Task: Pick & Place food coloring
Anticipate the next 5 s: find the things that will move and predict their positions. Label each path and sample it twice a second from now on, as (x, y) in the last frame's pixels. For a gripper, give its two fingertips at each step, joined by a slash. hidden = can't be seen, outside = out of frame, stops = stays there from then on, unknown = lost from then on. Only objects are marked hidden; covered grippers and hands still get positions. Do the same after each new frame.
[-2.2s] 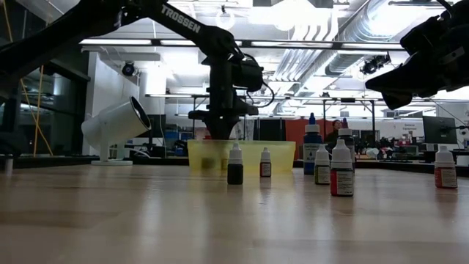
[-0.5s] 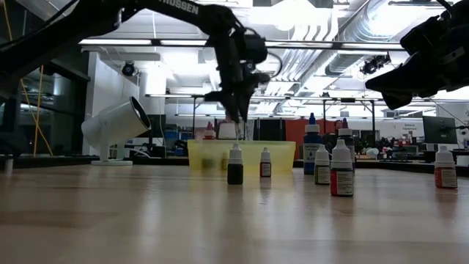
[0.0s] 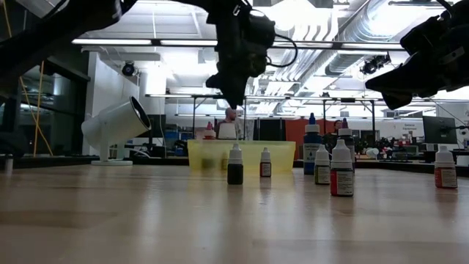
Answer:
small red food coloring bottle: (265, 163) (265, 163) (265, 163) (265, 163) (265, 163) (261, 163) (260, 163) (262, 163) (263, 163) (263, 153) (259, 134)
robot's left gripper: (234, 109)/(239, 106) (242, 110)/(247, 108) (255, 125)/(251, 123) (267, 141)/(258, 142) (274, 142)/(266, 144) (267, 157)/(254, 159) (271, 157)/(255, 158) (266, 157)/(259, 158) (264, 157)/(261, 157) (264, 146)/(264, 146) (258, 134)/(260, 133)

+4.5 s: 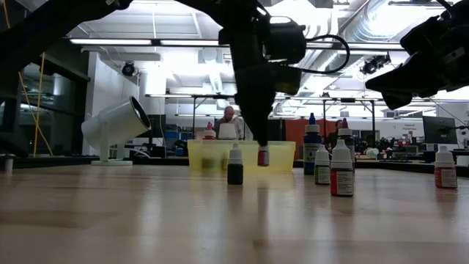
small red food coloring bottle: (263, 153) (259, 134) (237, 111) (230, 121) (241, 142) (238, 151) (235, 154) (233, 158) (231, 160) stops
robot's left gripper: (264, 146)/(264, 146) (258, 134)/(260, 133) (236, 101)/(238, 101) (230, 115)/(232, 115) (243, 136)/(245, 136) (238, 146)/(240, 146) (235, 147)/(237, 147) (231, 153)/(234, 154) (230, 153)/(239, 154) (231, 150)/(242, 151) (240, 131)/(250, 131)

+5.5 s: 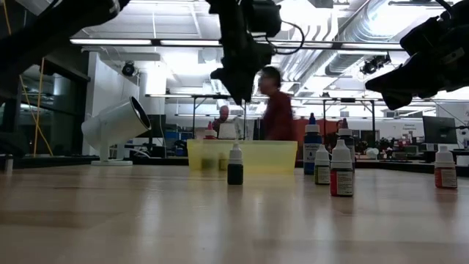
small dark green food coloring bottle: (235, 165) (235, 165) (235, 165) (235, 165) (235, 165) (235, 165) (235, 165) (234, 165) (239, 157) (254, 141) (252, 112)
robot's left gripper: (239, 105)/(246, 103) (234, 90)/(243, 86) (226, 81)/(243, 77) (216, 111)/(239, 112) (219, 135)/(259, 137) (213, 159)/(252, 167) (216, 158)/(251, 165) (225, 160)/(240, 163) (233, 160)/(236, 161) (254, 140)/(257, 140) (251, 107)/(253, 106)

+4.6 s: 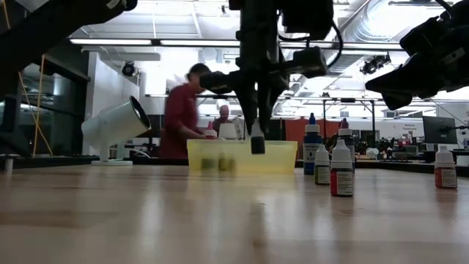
small dark green food coloring bottle: (257, 137) (251, 106) (250, 111) (249, 124) (247, 136) (246, 148) (244, 155) (243, 160) stops
robot's left gripper: (256, 133)/(259, 133) (249, 105)/(251, 104) (249, 109)/(250, 109) (253, 129)/(255, 128) (246, 140)/(248, 139) (245, 145)/(247, 145) (242, 154)/(243, 154) (240, 154)/(247, 154) (239, 153)/(246, 153) (252, 128)/(259, 127) (275, 70)/(281, 69)

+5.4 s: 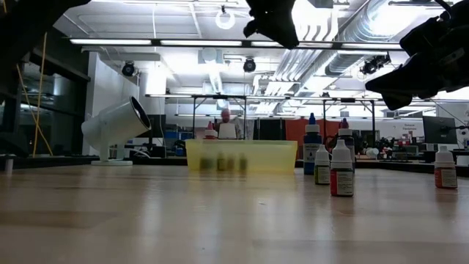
robot's left gripper: (291, 49)/(295, 46) (259, 27)/(259, 27) (205, 41)/(205, 41) (150, 49)/(150, 49) (129, 47)/(129, 47) (127, 52)/(127, 52) (124, 71)/(124, 71) (121, 83)/(121, 83) stops

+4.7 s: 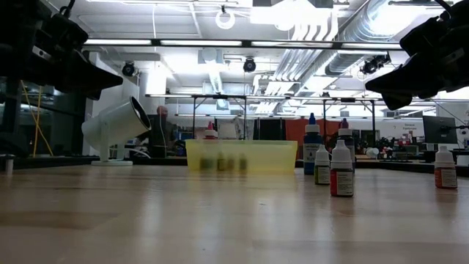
robot's right gripper: (367, 88)/(367, 88) (366, 85)/(366, 85) (371, 45)/(371, 45) (358, 41)/(357, 43) (329, 67)/(328, 71) (311, 86)/(319, 93) (307, 101)/(323, 107) (305, 110)/(321, 114) (305, 122)/(321, 124) (308, 134)/(324, 135) (310, 134)/(321, 135)

